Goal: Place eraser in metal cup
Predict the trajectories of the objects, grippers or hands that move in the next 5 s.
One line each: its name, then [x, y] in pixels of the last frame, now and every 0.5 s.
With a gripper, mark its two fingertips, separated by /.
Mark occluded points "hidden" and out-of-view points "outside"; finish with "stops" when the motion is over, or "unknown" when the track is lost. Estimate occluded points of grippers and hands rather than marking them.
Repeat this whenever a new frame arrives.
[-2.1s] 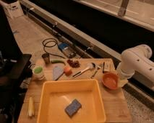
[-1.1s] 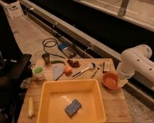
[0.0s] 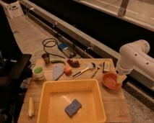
robot's right gripper: [118, 83]/[116, 70] [113, 71]/[114, 59] [113, 68]/[115, 57] [113, 66]/[119, 58] [110, 66]/[118, 60] [109, 66]/[117, 60] [108, 67]/[116, 61] [105, 66]/[114, 61] [104, 67]/[112, 63] [104, 67]/[113, 63] [105, 68]/[114, 66]

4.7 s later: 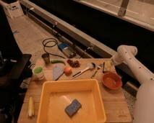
whiteboard eraser: [106, 67] [106, 67] [106, 67] [106, 67] [106, 67] [106, 67] [105, 67] [105, 66] [103, 63] [100, 60] [91, 60]
robot's right gripper: [105, 67]/[114, 64] [105, 68]/[115, 66] [104, 70]/[114, 68] [102, 70]/[112, 68] [101, 71]/[110, 68] [102, 71]/[109, 69] [105, 70]/[106, 70] [106, 68]/[107, 68] [105, 64]/[106, 64] [103, 61]/[104, 61] [96, 61]/[96, 61]

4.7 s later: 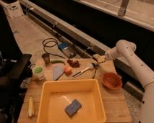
whiteboard eraser: [98, 59] [87, 61] [80, 63] [76, 64] [69, 61] [53, 59] [45, 57] [39, 55] [43, 52] stops
robot's right gripper: [101, 60]/[101, 60] [91, 62]/[92, 62] [81, 66]/[82, 65] [82, 66]/[82, 65] [74, 62]/[74, 62] [59, 60]/[60, 59] [45, 56]/[45, 56] [45, 56]/[45, 55] [49, 53]/[49, 52] [48, 52]/[48, 51] [47, 53]/[48, 52]

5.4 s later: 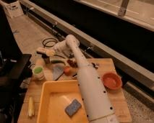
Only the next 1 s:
robot's right gripper: [48, 53]/[49, 53] [48, 56]/[49, 55] [47, 59]/[51, 53]

